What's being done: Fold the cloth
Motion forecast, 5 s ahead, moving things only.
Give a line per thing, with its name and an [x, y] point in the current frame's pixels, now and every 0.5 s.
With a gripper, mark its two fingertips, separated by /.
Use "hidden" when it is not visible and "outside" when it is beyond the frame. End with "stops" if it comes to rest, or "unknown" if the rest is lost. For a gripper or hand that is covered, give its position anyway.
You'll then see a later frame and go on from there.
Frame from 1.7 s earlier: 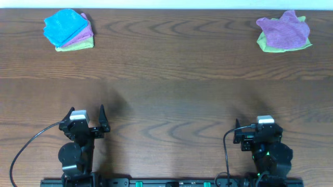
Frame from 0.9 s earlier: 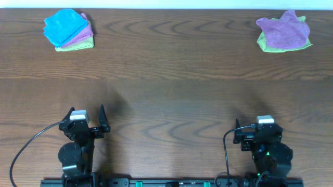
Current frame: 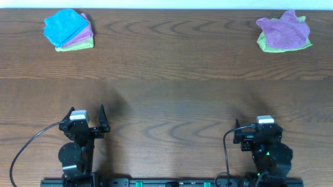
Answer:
robot's right gripper: [237, 121]/[265, 119] [256, 99]/[288, 102] [289, 39]/[320, 51] [296, 15]/[321, 26] [306, 32]/[325, 44] [301, 40]/[314, 52] [302, 46]/[303, 47] [308, 28]/[316, 38] [302, 38]/[309, 47] [302, 38]/[302, 38] [302, 27]/[302, 27]

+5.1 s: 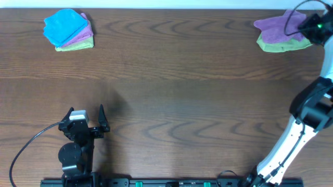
purple cloth: [281, 27] [246, 23] [206, 28] [196, 44] [184, 74] [176, 94] stops
robot's right gripper: [299, 24]/[299, 24] [263, 6]/[263, 6] [213, 13]/[213, 13] [216, 17]/[216, 17] [198, 39]/[233, 23] [199, 61]/[229, 48] [209, 88]/[231, 81] [223, 97]/[224, 96] [211, 93]/[211, 93] [212, 87]/[212, 87] [212, 83]/[212, 83]

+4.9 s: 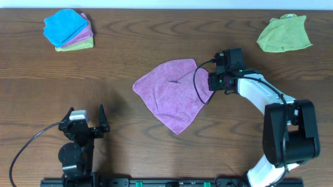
purple cloth: [176, 94] [175, 95] [174, 97] [173, 98] [173, 98] [173, 98] [176, 97] [180, 97] [185, 95] [189, 92] [189, 92]
robot's right gripper: [212, 82]/[212, 82] [212, 91]/[212, 91] [209, 116]/[209, 116] [209, 107]/[209, 107] [198, 68]/[198, 68] [189, 57]/[189, 57] [186, 64]/[186, 64] [191, 65]/[191, 65] [214, 67]/[214, 67] [204, 57]/[218, 57] [217, 40]/[234, 38]

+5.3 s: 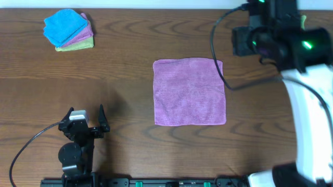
robot's left gripper: [76, 108]/[103, 107] [106, 104]/[124, 114] [115, 108]/[128, 119] [126, 119]/[138, 137] [104, 111]/[127, 122] [78, 88]/[110, 99] [85, 67]/[115, 78] [91, 59]/[122, 72] [96, 84]/[125, 94] [120, 107]/[143, 112] [124, 117]/[142, 117]
robot's right gripper: [234, 40]/[254, 38] [251, 80]/[278, 75] [269, 124]/[299, 117] [281, 123]/[311, 121] [300, 120]/outside [288, 92]/[328, 94] [243, 64]/[278, 59] [249, 67]/[281, 64] [256, 118]/[284, 116] [226, 130]/[246, 131] [230, 128]/[247, 133]

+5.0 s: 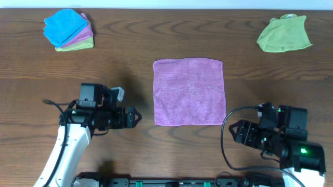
robot's left gripper: [124, 117]/[142, 117] [129, 117]/[145, 116] [135, 118]/[150, 115] [150, 118]/[164, 116] [161, 120]/[174, 117] [160, 128]/[173, 124] [160, 124]/[171, 122] [157, 121]/[171, 120] [157, 117]/[170, 116] [161, 118]/[170, 117] [161, 126]/[169, 124]
robot's right gripper: [230, 128]/[247, 133] [233, 124]/[245, 132] [235, 120]/[246, 127] [240, 115]/[251, 123] [235, 113]/[242, 120] [221, 114]/[229, 120] stops

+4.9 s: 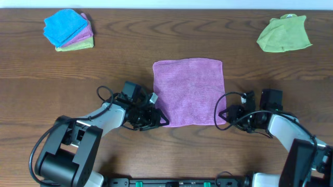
purple cloth: [189, 92] [189, 92] [190, 94] [192, 86] [192, 79] [191, 75] [190, 72] [189, 69] stops
robot's left gripper: [161, 126]/[169, 124] [163, 125]/[165, 124] [164, 124]/[164, 124] [159, 110]/[159, 110] [159, 92]/[159, 92] [157, 74]/[158, 74] [154, 66]/[155, 66] [157, 59]/[157, 59] [161, 49]/[161, 49] [158, 56]/[159, 56] [157, 64]/[157, 64]
robot's right gripper: [220, 115]/[227, 119] [224, 119]/[225, 120] [224, 122]/[224, 122] [228, 110]/[228, 110] [226, 96]/[226, 96] [227, 83]/[227, 83] [223, 70]/[223, 70] [225, 70]/[225, 70] [228, 63]/[228, 63] [225, 61]/[225, 61] [224, 70]/[224, 70]

